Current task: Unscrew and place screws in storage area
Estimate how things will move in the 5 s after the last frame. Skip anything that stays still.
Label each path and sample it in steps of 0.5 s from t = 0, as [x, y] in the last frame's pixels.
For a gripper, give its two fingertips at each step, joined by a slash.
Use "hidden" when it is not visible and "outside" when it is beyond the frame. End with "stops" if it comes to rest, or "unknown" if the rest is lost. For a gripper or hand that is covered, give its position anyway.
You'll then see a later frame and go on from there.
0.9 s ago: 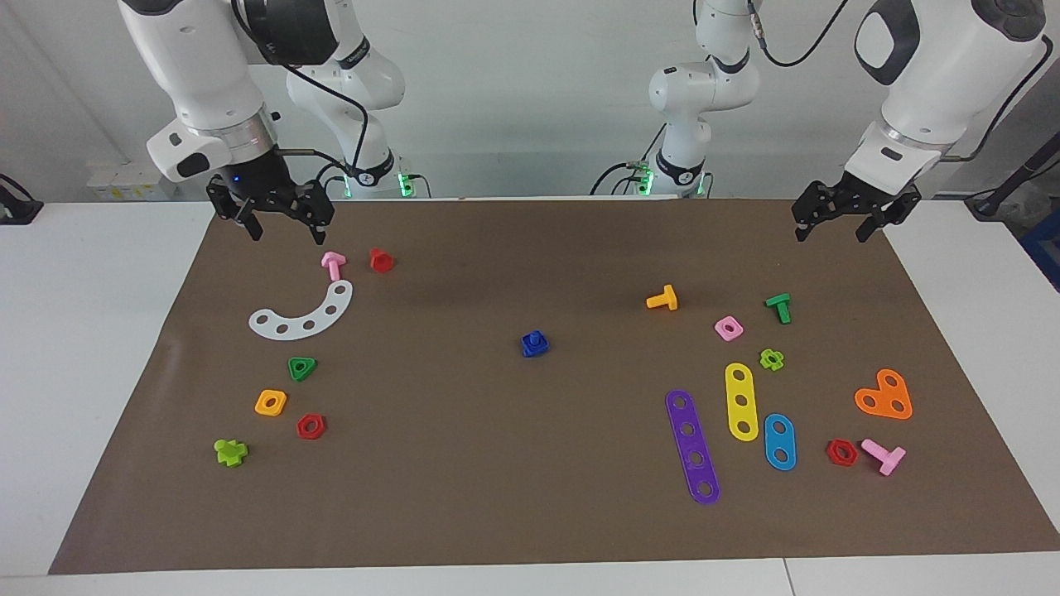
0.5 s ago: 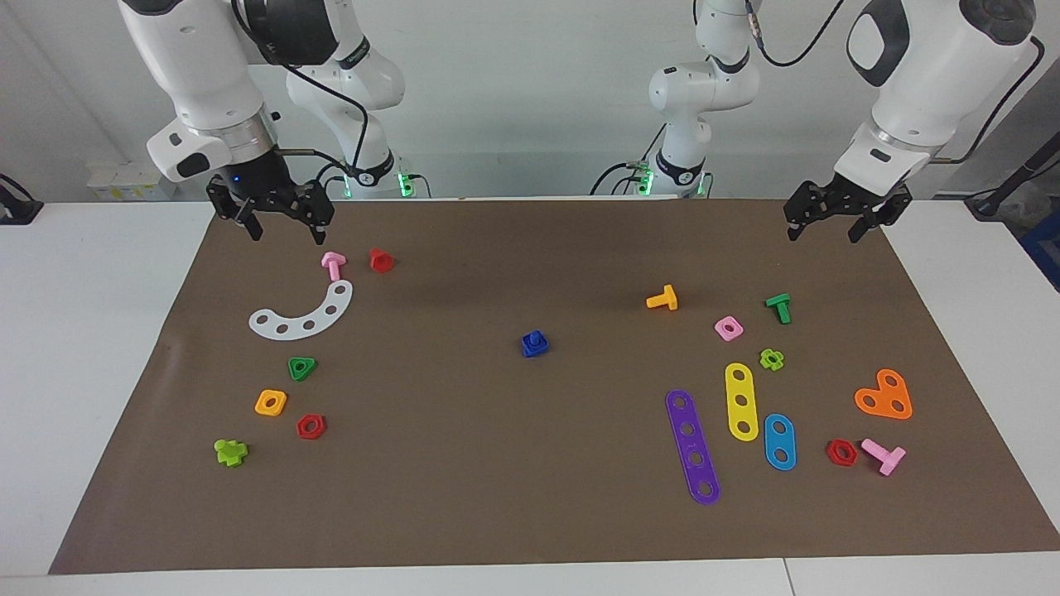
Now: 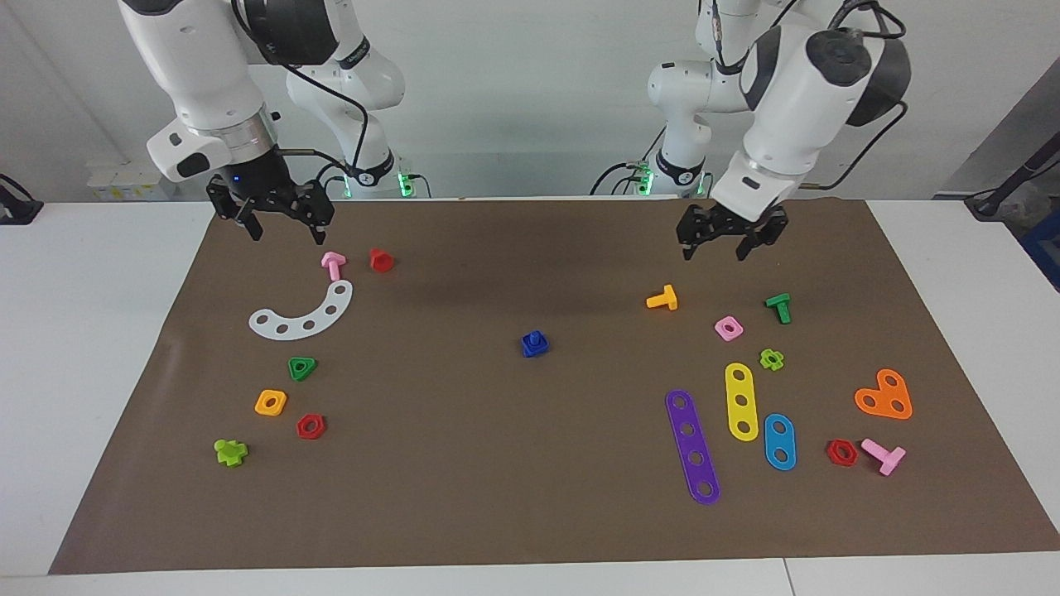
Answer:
blue square nut: [533, 343] [533, 343] [533, 343] [533, 343] [533, 341] [535, 340] [532, 334] [573, 338] [625, 345] [677, 352] [681, 353]
robot's left gripper: [686, 257]/[736, 257] [570, 315]/[608, 306] [520, 342]/[549, 329] [521, 347]/[548, 335] [520, 347]/[544, 337] [524, 347]/[544, 339] [529, 339]/[550, 330] [586, 356]/[608, 349] [660, 361]/[684, 362] [671, 352]/[693, 355] [683, 345]/[726, 350]
robot's right gripper: [260, 236]/[319, 240] [260, 235]/[319, 239] [260, 235]/[318, 239] [259, 236]/[318, 240] [259, 236]/[318, 240] [259, 236]/[318, 240] [262, 238]/[320, 241] [320, 250]/[374, 250] [438, 290]/[487, 288] [497, 325]/[538, 321] [527, 342]/[561, 340]

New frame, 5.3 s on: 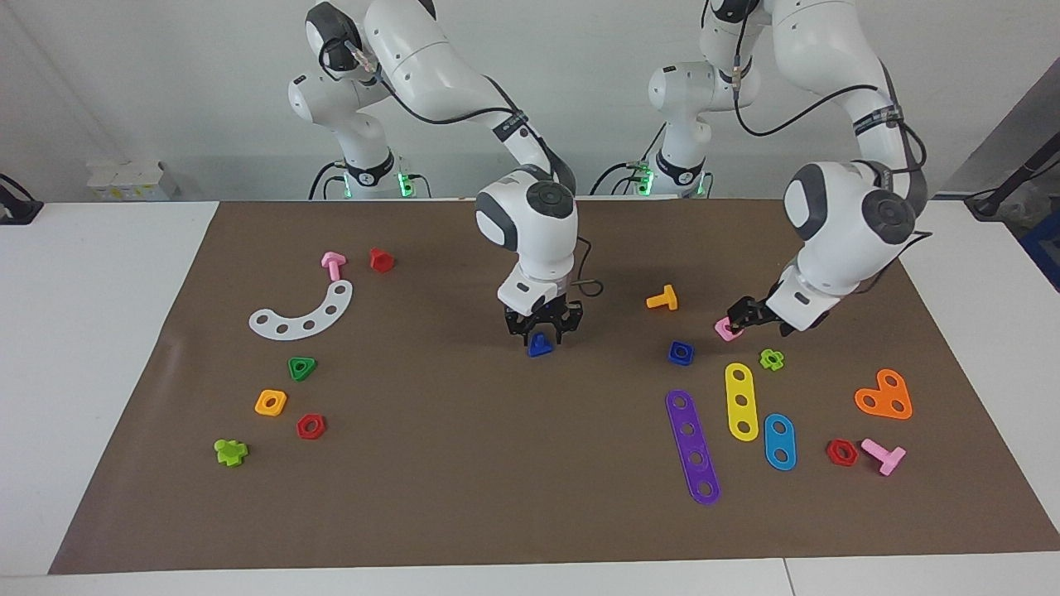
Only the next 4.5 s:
blue triangle-head screw: [540, 344] [540, 344] [479, 352] [415, 361] [354, 369] stops
robot's left gripper: [733, 331]/[779, 332] [792, 279]/[844, 278] [802, 250]/[857, 248] [804, 242]/[860, 239] [803, 239]/[859, 237] [813, 232]/[872, 232] [815, 233]/[873, 233] [821, 226]/[881, 226] [823, 216]/[882, 216] [822, 229]/[881, 229]
robot's right gripper: [526, 343]/[557, 342] [535, 344]/[546, 343] [490, 342]/[500, 342] [392, 363]/[402, 364] [348, 366]/[357, 367] [333, 365]/[357, 369] [285, 346]/[335, 356] [233, 251]/[292, 261] [218, 216]/[278, 227] [228, 217]/[288, 226]

